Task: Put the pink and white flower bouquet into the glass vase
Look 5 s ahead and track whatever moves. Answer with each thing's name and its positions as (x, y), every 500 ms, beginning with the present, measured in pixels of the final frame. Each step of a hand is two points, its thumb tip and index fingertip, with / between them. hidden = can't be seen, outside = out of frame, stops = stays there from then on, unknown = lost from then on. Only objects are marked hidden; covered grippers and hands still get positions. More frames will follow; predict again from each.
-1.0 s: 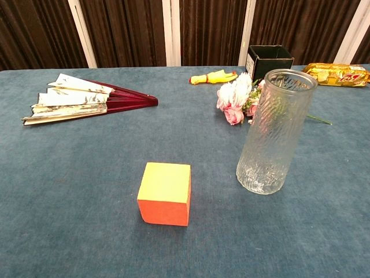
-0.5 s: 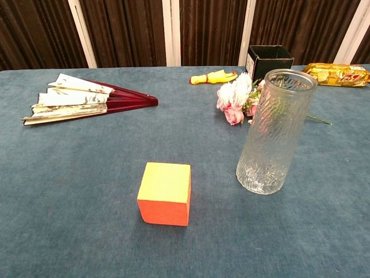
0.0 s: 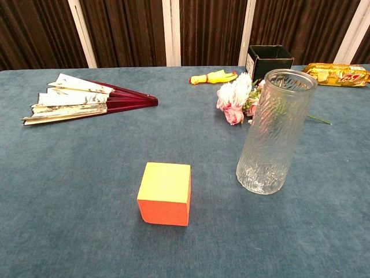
pink and white flower bouquet: (264, 103) (264, 103) (264, 103) (264, 103) (264, 103) (264, 103) (262, 104) (265, 107) (270, 88) (280, 47) (302, 3)
right robot hand: outside outside outside (306, 98)/(294, 48) (272, 102)/(268, 68) (260, 110)/(255, 79) (245, 117)/(248, 85) (247, 116)/(252, 93) (251, 87)/(263, 69) (258, 53)/(276, 36) outside

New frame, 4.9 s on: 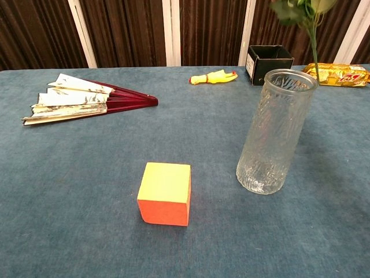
pink and white flower bouquet: (302, 3) hidden hidden hidden (312, 1) (312, 3) (304, 14) (291, 36) (281, 44) stops

